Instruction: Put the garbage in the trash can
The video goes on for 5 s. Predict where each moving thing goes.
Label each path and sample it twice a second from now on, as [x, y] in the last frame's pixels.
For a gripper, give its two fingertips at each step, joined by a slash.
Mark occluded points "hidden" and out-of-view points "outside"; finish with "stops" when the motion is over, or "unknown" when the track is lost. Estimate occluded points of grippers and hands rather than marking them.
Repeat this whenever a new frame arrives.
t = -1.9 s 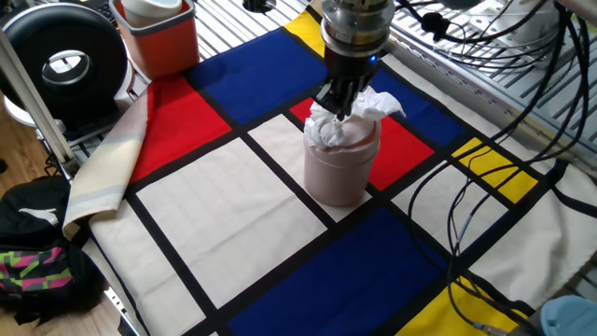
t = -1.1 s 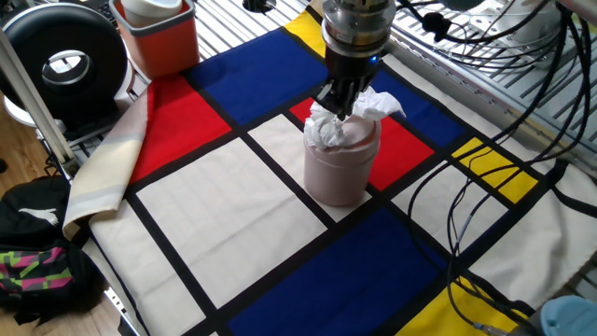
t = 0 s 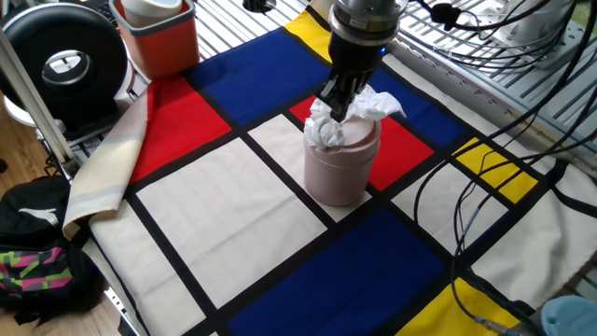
crumpled white tissue: [349, 115] [349, 115] [349, 115] [348, 113] [346, 111] [345, 111] [340, 111] [340, 111] [361, 108] [368, 110] [368, 110]
pink trash can: [340, 157] [340, 157] [340, 157] [340, 157] [340, 157] [342, 156] [348, 154] [352, 154] [362, 156] [368, 158] [368, 158]
pink swing lid: [343, 127] [343, 127] [343, 127] [344, 126] [345, 125] [345, 125] [347, 122] [349, 122] [364, 126] [374, 130] [374, 130]
gripper: [335, 118]/[336, 118] [322, 121]/[322, 121] [315, 118]/[316, 118] [314, 118]/[314, 118] [308, 120]/[309, 119] [307, 124]/[308, 124] [317, 127]/[317, 126] [326, 132]/[326, 131] [335, 129]/[336, 129] [348, 133]/[348, 133] [353, 140]/[353, 140]

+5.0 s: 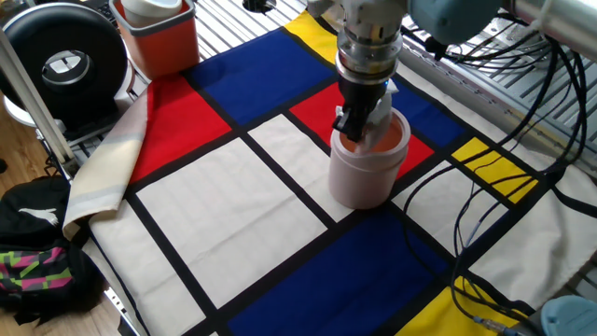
gripper: [353, 139]/[353, 138] [349, 139]/[350, 138] [349, 134]/[350, 134] [352, 124]/[352, 124] [357, 111]/[357, 111] [362, 107]/[362, 106] [355, 102]/[356, 102] [367, 87]/[368, 86] [385, 71]/[386, 71] [391, 73]/[392, 72] [385, 82]/[386, 81]

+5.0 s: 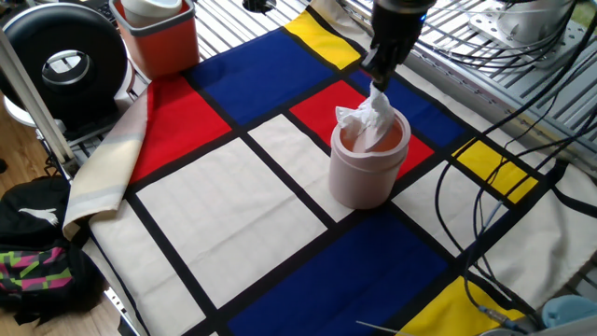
crumpled white tissue: [368, 113] [367, 114] [360, 114] [360, 114] [360, 114] [360, 114] [351, 126] [347, 132] [349, 136] [352, 141] [355, 144]
gripper: [371, 93]/[371, 92] [355, 97]/[355, 97] [338, 100]/[338, 100] [331, 103]/[332, 103] [351, 90]/[352, 90] [355, 102]/[355, 101] [343, 119]/[343, 118] [336, 126]/[336, 126] [346, 127]/[347, 127] [347, 136]/[348, 136] [344, 143]/[344, 143]

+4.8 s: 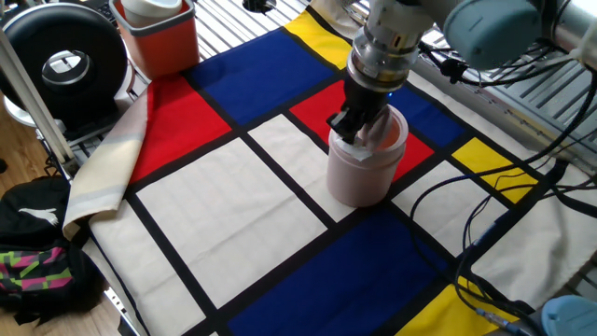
crumpled white tissue: [353, 144] [360, 145] [366, 147] stops
gripper: [345, 140]/[345, 140] [346, 144]/[347, 144] [355, 146]/[360, 142] [362, 140]/[366, 137] [361, 135]/[364, 133] [354, 141]/[358, 138] [348, 147]/[353, 143] [348, 150]/[353, 146] [353, 147]/[358, 142] [356, 143]/[361, 139] [358, 138]/[366, 129]

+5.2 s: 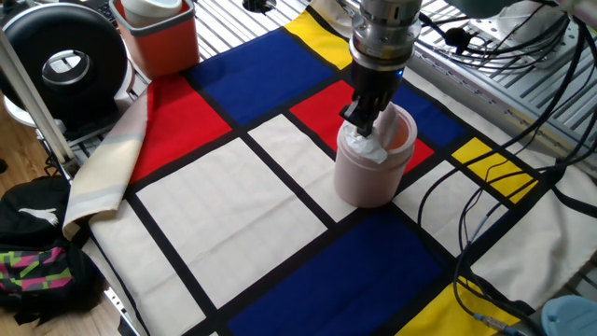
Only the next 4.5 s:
crumpled white tissue: [365, 145] [369, 140] [365, 152] [366, 159] [366, 159] [366, 159] hidden hidden hidden hidden
gripper: [358, 137]/[367, 127] [357, 134]/[367, 123] [353, 115]/[362, 104] [348, 118]/[349, 117] [350, 120]/[350, 120] [368, 117]/[369, 117] [384, 118]/[385, 117] [385, 121]/[385, 120] [388, 110]/[388, 110] [377, 98]/[377, 98]

